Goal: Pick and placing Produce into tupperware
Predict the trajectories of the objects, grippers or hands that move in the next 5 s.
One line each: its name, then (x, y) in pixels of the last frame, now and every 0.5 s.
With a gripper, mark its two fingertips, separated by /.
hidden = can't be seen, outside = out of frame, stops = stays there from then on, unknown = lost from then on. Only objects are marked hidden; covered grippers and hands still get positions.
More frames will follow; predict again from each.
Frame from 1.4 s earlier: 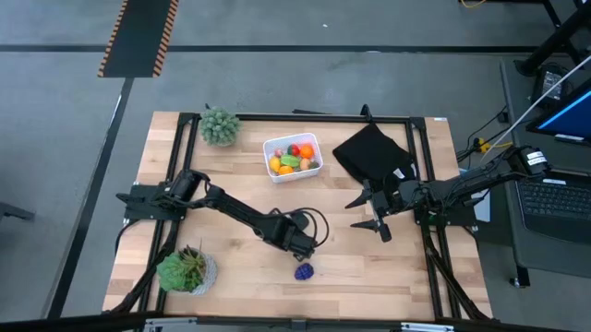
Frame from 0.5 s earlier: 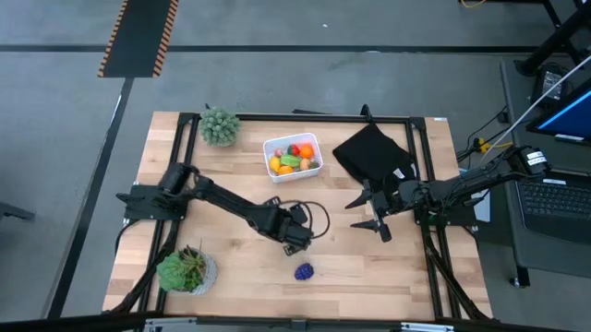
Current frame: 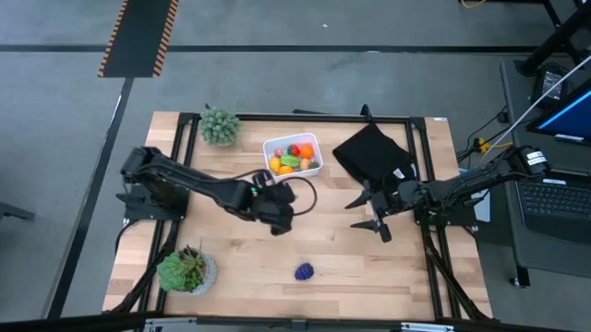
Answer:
green toy cucumber: hidden hidden (284, 187) (282, 172) (280, 154) (281, 147) (284, 146) (285, 149) (281, 150) stops
robot's left gripper: (284, 195)/(287, 201) (285, 203)/(287, 210) (289, 195)/(288, 202) (288, 173)/(289, 179) (281, 150)/(284, 156) (282, 144)/(284, 150) (283, 145)/(284, 151) (286, 149)/(288, 155) (283, 144)/(285, 151) (283, 144)/(285, 152) (290, 149)/(291, 157)
robot's right gripper: (350, 227)/(345, 210) (352, 231)/(346, 213) (349, 224)/(345, 206) (346, 216)/(345, 198) (344, 196)/(346, 179) stops

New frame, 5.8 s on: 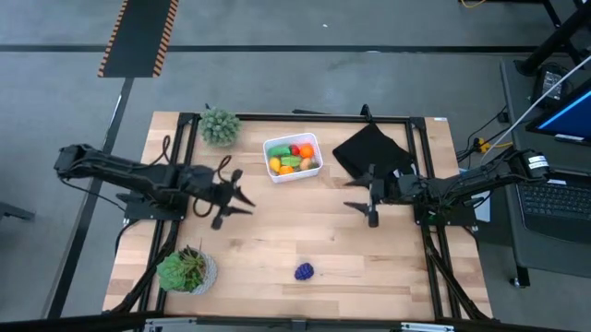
robot's left gripper: (256, 206)/(254, 212) (251, 222)/(249, 226) (250, 223)/(249, 225) (249, 224)/(249, 225) (249, 224)/(248, 225) (249, 223)/(248, 226) (250, 222)/(247, 227) (250, 221)/(247, 227) (250, 221)/(247, 228) (251, 218)/(249, 224) (250, 219)/(249, 223)
robot's right gripper: (343, 202)/(343, 185) (337, 227)/(333, 209) (318, 260)/(312, 243) (306, 276)/(300, 258) (306, 277)/(300, 258) (307, 280)/(299, 259) (308, 282)/(301, 261) (308, 282)/(302, 261) (306, 282)/(299, 262) stops

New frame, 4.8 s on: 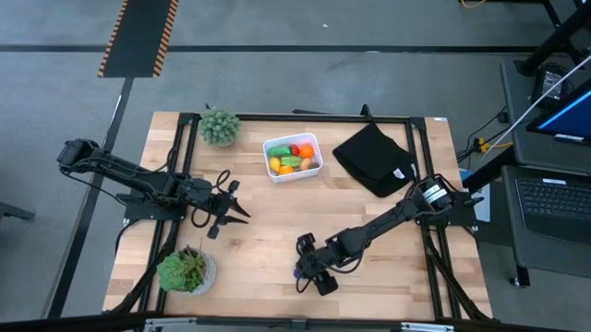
purple toy grapes: (303, 271) (303, 271) (302, 270) hidden hidden hidden hidden hidden hidden hidden (320, 204)
robot's right gripper: (306, 277)/(300, 263) (306, 278)/(299, 263) (305, 279)/(296, 264) (305, 279)/(296, 264) (305, 277)/(296, 263) (304, 276)/(296, 264) (303, 276)/(297, 263) (299, 262)/(294, 249) (296, 238)/(293, 223) (303, 224)/(303, 210) (316, 213)/(317, 198)

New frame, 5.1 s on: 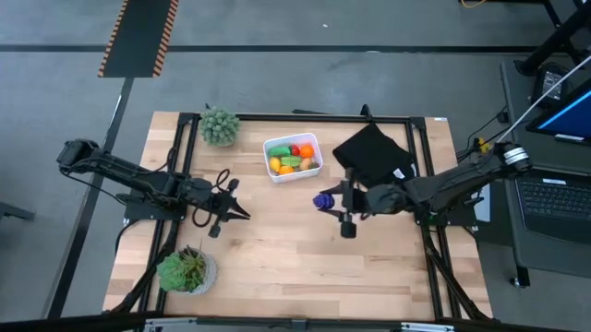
purple toy grapes: (323, 201) (332, 176) (331, 163) (318, 143) (309, 133) (307, 138) (305, 140) (304, 145) (303, 146) (307, 153) hidden
robot's left gripper: (251, 217)/(250, 219) (253, 210)/(252, 214) (255, 205)/(253, 210) (255, 201)/(254, 206) (255, 202)/(254, 204) (255, 203)/(255, 203) (255, 203)/(254, 204) (255, 201)/(254, 205) (255, 201)/(254, 206) (255, 200)/(254, 206) (258, 196)/(257, 200)
robot's right gripper: (319, 210)/(320, 195) (324, 183)/(329, 171) (325, 168)/(331, 157) (311, 150)/(318, 140) (300, 136)/(306, 126) (303, 143)/(309, 134) (303, 145)/(308, 135) (301, 151)/(305, 141) (299, 152)/(304, 141) stops

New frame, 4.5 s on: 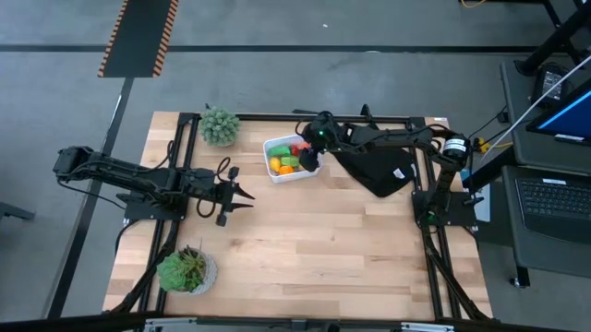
robot's left gripper: (255, 200)/(254, 206) (258, 196)/(257, 200) (243, 174)/(243, 177) (237, 174)/(237, 175) (239, 176)/(239, 177) stops
robot's right gripper: (298, 152)/(304, 140) (296, 153)/(303, 141) (285, 177)/(288, 162) (278, 188)/(278, 171) (272, 190)/(272, 172) (279, 175)/(281, 159) (292, 178)/(292, 162) (357, 187)/(356, 169) (378, 203)/(374, 185) (382, 204)/(378, 186) (374, 203)/(371, 186)

